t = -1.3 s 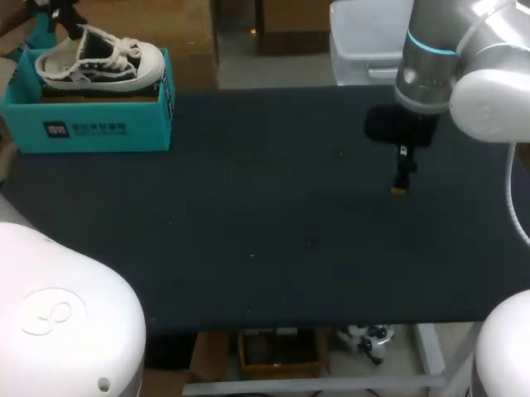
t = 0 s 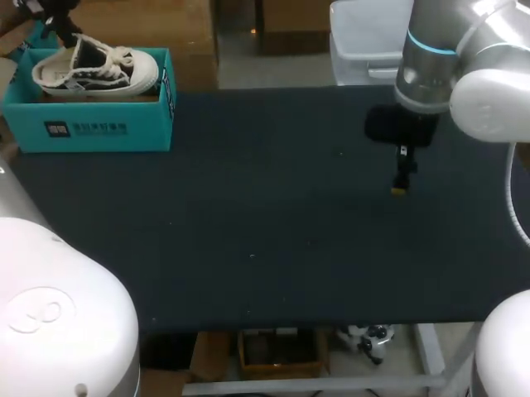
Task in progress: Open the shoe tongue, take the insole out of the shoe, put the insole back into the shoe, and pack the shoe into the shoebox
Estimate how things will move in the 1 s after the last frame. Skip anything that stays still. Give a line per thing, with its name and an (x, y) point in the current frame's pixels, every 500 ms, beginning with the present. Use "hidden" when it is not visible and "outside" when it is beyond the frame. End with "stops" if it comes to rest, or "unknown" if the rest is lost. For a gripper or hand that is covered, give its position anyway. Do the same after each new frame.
black and white canvas sneaker: (96, 69) (89, 82) (98, 103)
robot's left gripper: (82, 46) (80, 61) (87, 80)

